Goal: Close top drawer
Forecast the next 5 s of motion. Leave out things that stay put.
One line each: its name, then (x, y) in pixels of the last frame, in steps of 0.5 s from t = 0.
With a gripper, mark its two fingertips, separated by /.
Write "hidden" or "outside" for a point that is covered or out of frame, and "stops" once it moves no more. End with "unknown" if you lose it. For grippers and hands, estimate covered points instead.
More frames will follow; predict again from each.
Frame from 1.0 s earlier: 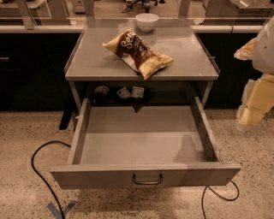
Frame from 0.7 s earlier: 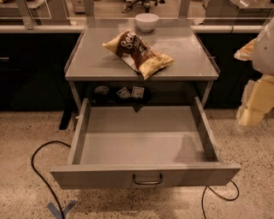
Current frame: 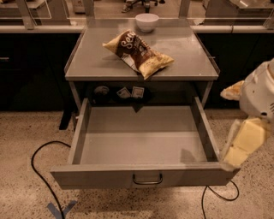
gray drawer with metal handle: (143, 137) (143, 137) (143, 137) (143, 137) (143, 137) (143, 137) (143, 137) (143, 136) (143, 135) (143, 132) (143, 124)
robot gripper: (221, 94)/(226, 168) (207, 123)/(215, 199) (197, 146)/(210, 217) (189, 156)/(210, 217) (183, 172)/(209, 217) (181, 182)/(208, 217) (176, 187)/(201, 217) (169, 175)/(192, 217) (167, 171)/(188, 217) (169, 167)/(188, 214) (176, 158)/(192, 201)

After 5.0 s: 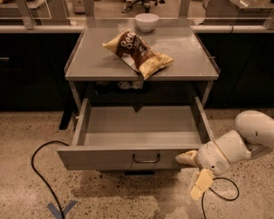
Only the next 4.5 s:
gray drawer with metal handle: (143, 124) (142, 123) (142, 120) (142, 115) (142, 111) (141, 107) (141, 103) (141, 101) (141, 98) (141, 96)
robot gripper: (176, 158)/(192, 201) (175, 156)/(191, 197) (172, 150)/(187, 186) (169, 142)/(180, 176) (166, 134)/(174, 166) (170, 126)/(174, 152) (172, 120)/(173, 145) (173, 116)/(172, 140) (172, 113)/(171, 132) (173, 108)/(171, 127)

